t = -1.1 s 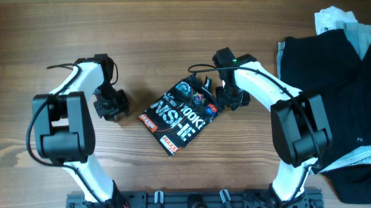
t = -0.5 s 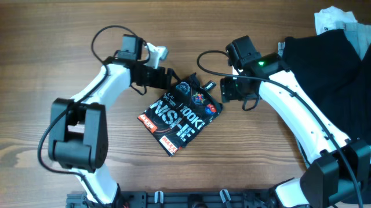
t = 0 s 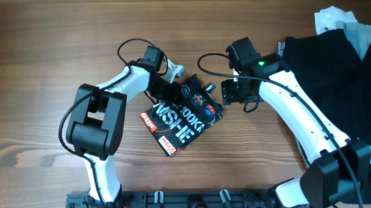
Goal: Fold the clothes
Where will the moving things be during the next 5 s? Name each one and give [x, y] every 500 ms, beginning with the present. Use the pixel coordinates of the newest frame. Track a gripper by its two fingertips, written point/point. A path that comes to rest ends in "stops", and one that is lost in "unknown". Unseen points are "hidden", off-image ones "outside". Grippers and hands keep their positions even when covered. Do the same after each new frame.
folded black printed jersey: [181, 116] [117, 88] [71, 75] [60, 76] [56, 81] [51, 83] stops
robot's left gripper: [182, 99]/[182, 99] [92, 72]/[92, 72] [33, 77]/[38, 71] [72, 49]/[86, 40] [94, 84]/[98, 82] [71, 107]/[76, 103] [104, 76]/[119, 70] [120, 111]/[149, 108] [103, 106]/[136, 103] [89, 134]/[123, 133] [89, 142]/[123, 140]
robot's right gripper: [227, 99]/[247, 97] [227, 99]/[247, 97] [227, 99]/[247, 97] [224, 97]/[245, 96] [225, 99]/[246, 98] [225, 99]/[246, 98] [213, 86]/[240, 85] [245, 100]/[273, 107] [273, 101]/[307, 103] [274, 131]/[307, 133] [280, 125]/[315, 127]

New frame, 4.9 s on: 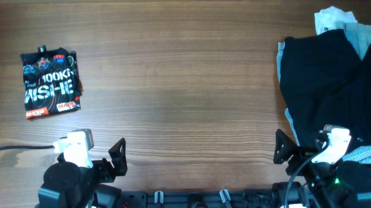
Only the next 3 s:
robot's left gripper: [89, 142]/[123, 140] [90, 142]/[123, 141] [90, 143]/[123, 141] [90, 143]/[123, 141] [73, 119]/[104, 109] [94, 113]/[121, 108] [94, 113]/[121, 108]
robot's right gripper: [277, 130]/[311, 133] [273, 103]/[308, 101] [257, 109]/[288, 104] stops

